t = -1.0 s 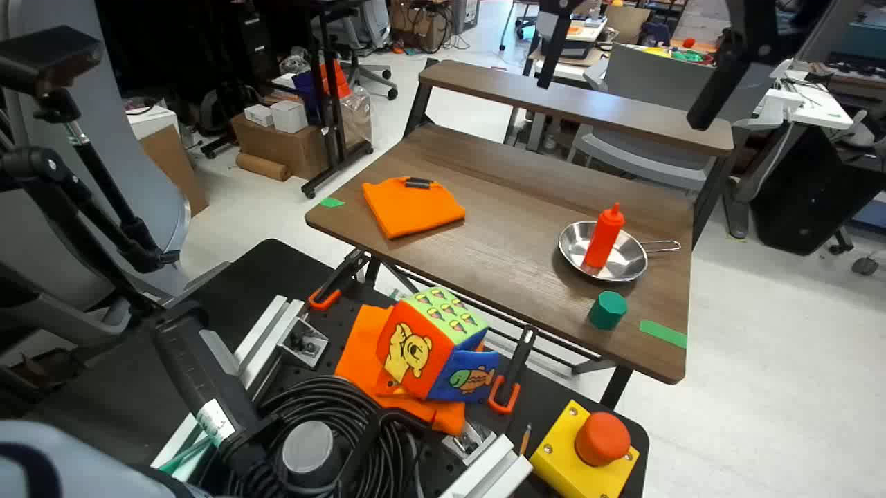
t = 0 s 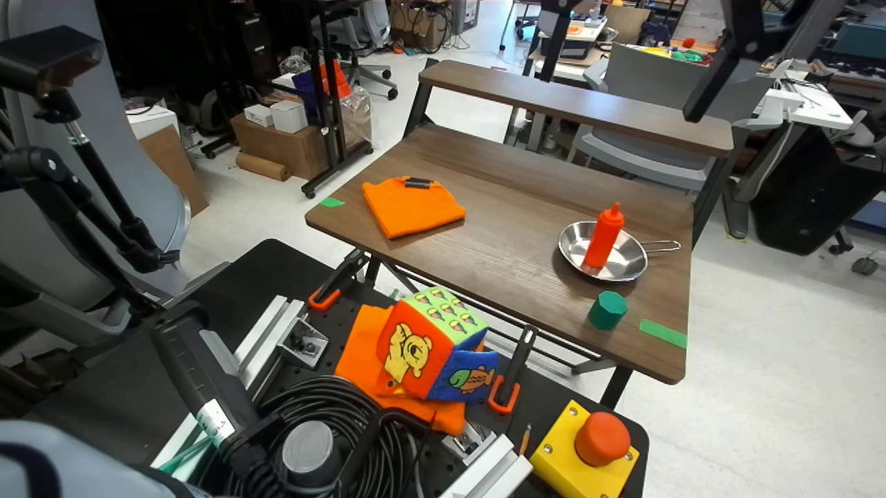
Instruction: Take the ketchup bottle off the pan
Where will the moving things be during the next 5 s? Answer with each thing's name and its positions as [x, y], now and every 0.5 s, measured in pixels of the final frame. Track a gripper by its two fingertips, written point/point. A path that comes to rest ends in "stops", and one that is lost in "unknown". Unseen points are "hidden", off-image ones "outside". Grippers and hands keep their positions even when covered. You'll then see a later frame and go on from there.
red ketchup bottle: [604, 238] [604, 238] [604, 238] [604, 238] [604, 238] [604, 238] [607, 239] [628, 202] [666, 141] [655, 163] [645, 201]
gripper: [689, 117]/[556, 82] [698, 133]/[599, 101] [708, 194]/[628, 161] [690, 215]/[624, 186] [664, 226]/[605, 200] [642, 237]/[589, 215] [624, 240]/[601, 231] [644, 203]/[621, 193] [682, 145]/[661, 133] [669, 167]/[653, 155] [657, 205]/[643, 194]

